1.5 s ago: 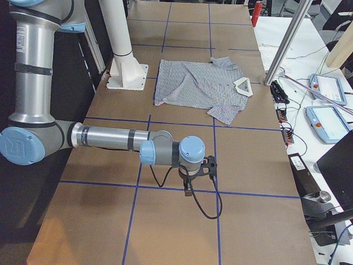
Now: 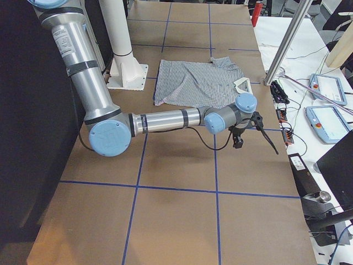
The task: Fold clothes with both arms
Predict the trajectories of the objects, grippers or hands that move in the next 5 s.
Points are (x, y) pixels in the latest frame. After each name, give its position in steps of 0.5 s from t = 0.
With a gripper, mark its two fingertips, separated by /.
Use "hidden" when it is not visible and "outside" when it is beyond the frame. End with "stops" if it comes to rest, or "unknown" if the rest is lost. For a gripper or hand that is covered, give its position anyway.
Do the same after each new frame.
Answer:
robot's left gripper: outside outside/(215, 0) outside/(215, 0) outside/(215, 0) outside/(215, 0) outside/(216, 0) outside/(216, 0) outside/(216, 0) outside/(216, 0) outside/(216, 0) (222, 5)/(220, 9)
robot's right gripper: (229, 133)/(233, 148) (232, 114)/(236, 126) (228, 115)/(231, 126) (227, 118)/(229, 128) (226, 120)/(228, 126) (226, 123)/(227, 124) (230, 115)/(230, 115) (228, 100)/(228, 100) (226, 92)/(226, 92) (230, 87)/(230, 90) (225, 82)/(227, 91)

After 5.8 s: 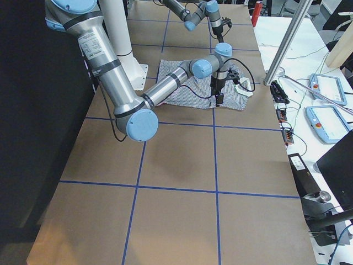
robot's left gripper: (220, 42)/(223, 48) (224, 52)/(226, 58) (225, 54)/(228, 60) (226, 55)/(228, 60) (227, 57)/(228, 60) (228, 58)/(228, 58) (226, 57)/(226, 58) (224, 71)/(225, 72) (227, 72)/(227, 72) (225, 70)/(228, 74) (215, 61)/(218, 66)
robot's right gripper: (213, 95)/(217, 106) (209, 94)/(213, 105) (208, 93)/(212, 104) (208, 93)/(212, 104) (208, 93)/(212, 105) (208, 94)/(212, 105) (208, 94)/(212, 105) (208, 94)/(212, 105) (208, 94)/(212, 106) (207, 96)/(210, 108) (201, 93)/(202, 105)

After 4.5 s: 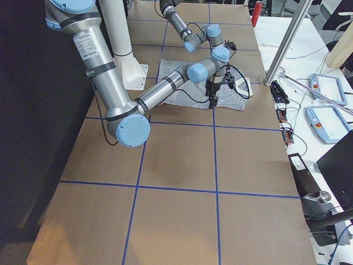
robot's left gripper: (225, 70)/(228, 74) (215, 60)/(218, 66) (204, 45)/(205, 51) (201, 43)/(202, 48) (201, 43)/(201, 49) (200, 43)/(201, 49) (200, 43)/(200, 49) (200, 43)/(200, 49) (200, 43)/(200, 49) (200, 43)/(200, 49) (191, 45)/(193, 51)
robot's right gripper: (207, 96)/(210, 108) (201, 93)/(202, 105) (188, 93)/(187, 105) (171, 91)/(169, 102) (162, 93)/(160, 103) (160, 96)/(159, 106) (158, 97)/(156, 106) (156, 99)/(155, 107) (155, 102)/(154, 106) (155, 103)/(155, 103) (155, 98)/(155, 98)

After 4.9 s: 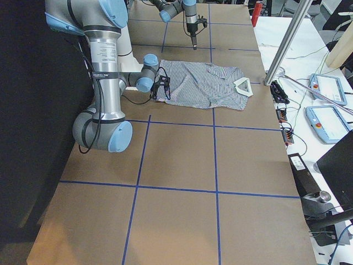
robot's left gripper: (194, 45)/(195, 50) (174, 50)/(177, 56) (166, 55)/(170, 61) (162, 56)/(166, 63) (161, 56)/(165, 63) (161, 57)/(164, 63) (161, 59)/(163, 63) (161, 61)/(161, 61) (160, 57)/(160, 57) (149, 46)/(149, 46) (141, 39)/(141, 40)
robot's right gripper: (155, 99)/(155, 99) (155, 94)/(155, 94) (155, 92)/(155, 92) (155, 91)/(155, 91) (155, 91)/(155, 91) (155, 91)/(155, 91) (155, 90)/(155, 91) (155, 91)/(155, 91) (153, 89)/(153, 89) (148, 86)/(148, 86) (141, 83)/(141, 83)

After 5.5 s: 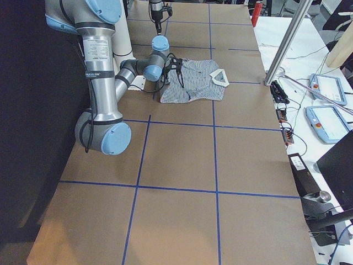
striped polo shirt: (192, 81) (195, 81) (198, 80) (201, 79) stops
robot's left gripper: (159, 38)/(159, 38) (180, 43)/(180, 43) (204, 44)/(204, 44) (211, 47)/(211, 47) (211, 48)/(211, 48) (211, 48)/(212, 49) (209, 45)/(213, 50) (207, 44)/(211, 48) stops
robot's right gripper: (165, 80)/(165, 81) (195, 83)/(195, 83) (209, 85)/(209, 85) (219, 90)/(219, 90) (223, 87)/(222, 87) (222, 85)/(222, 87) (221, 81)/(220, 92) (201, 88)/(199, 100) (189, 93)/(187, 104) (187, 95)/(186, 104) (186, 99)/(186, 100)

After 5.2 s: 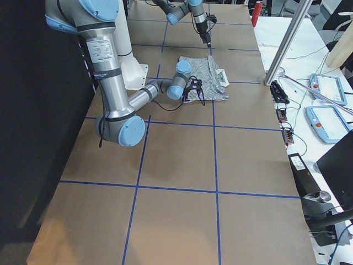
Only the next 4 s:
striped polo shirt: (202, 79) (193, 85) (183, 91) (174, 96) stops
robot's left gripper: (205, 44)/(209, 47) (205, 43)/(209, 47) (204, 44)/(208, 47) (199, 47)/(203, 51) (179, 55)/(184, 59) (164, 62)/(169, 67) (163, 66)/(168, 71) (166, 68)/(169, 71) (171, 69)/(171, 69)
robot's right gripper: (186, 100)/(186, 100) (174, 105)/(174, 105) (152, 109)/(152, 109) (141, 103)/(140, 107) (153, 85)/(151, 97) (167, 77)/(164, 91) stops

